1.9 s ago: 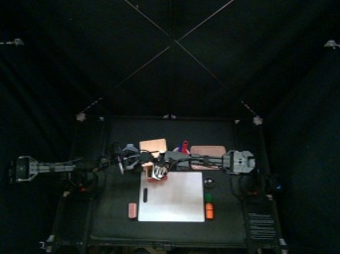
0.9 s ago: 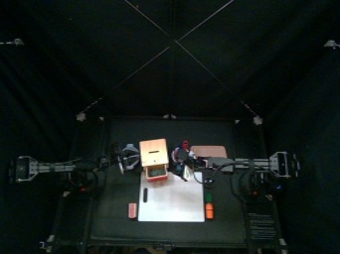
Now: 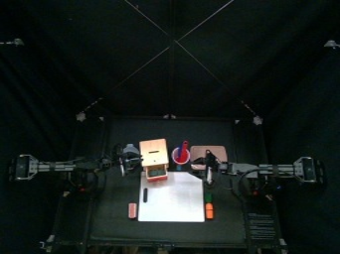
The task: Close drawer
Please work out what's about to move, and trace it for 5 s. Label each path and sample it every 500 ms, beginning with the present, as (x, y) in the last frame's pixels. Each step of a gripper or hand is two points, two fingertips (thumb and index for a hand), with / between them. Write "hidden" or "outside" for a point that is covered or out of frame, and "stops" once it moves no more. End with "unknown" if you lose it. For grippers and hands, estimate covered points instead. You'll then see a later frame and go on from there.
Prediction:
red-fronted wooden drawer: (156, 173) (156, 173) (156, 173) (156, 173) (156, 173) (156, 173) (156, 173) (155, 171) (154, 163) stops
left gripper: (143, 160)/(143, 157) (144, 160)/(143, 157) (147, 151)/(146, 148) (148, 147)/(149, 145) (151, 144)/(153, 143) (152, 145)/(155, 144) (154, 147)/(156, 146) (154, 147)/(157, 146) (155, 144)/(158, 143) stops
right gripper: (190, 163)/(191, 161) (190, 167)/(190, 162) (181, 181)/(181, 172) (177, 184)/(177, 182) (170, 191)/(170, 189) (162, 194)/(162, 192) (156, 187)/(156, 185) (151, 183)/(151, 181) (150, 174)/(150, 172) (148, 173)/(148, 171) (147, 174)/(147, 172)
hand on the left: outside outside outside outside outside (115, 252)/(123, 246) (118, 252)/(126, 247) (119, 252)/(127, 245) (120, 250)/(128, 241) stops

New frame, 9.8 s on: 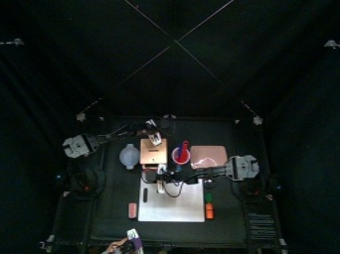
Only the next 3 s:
right gripper: (146, 177)/(146, 175) (155, 182)/(155, 180) (160, 181)/(160, 179) (160, 178)/(160, 176) (151, 175)/(151, 173) (147, 174)/(147, 171) (144, 172)/(145, 170)

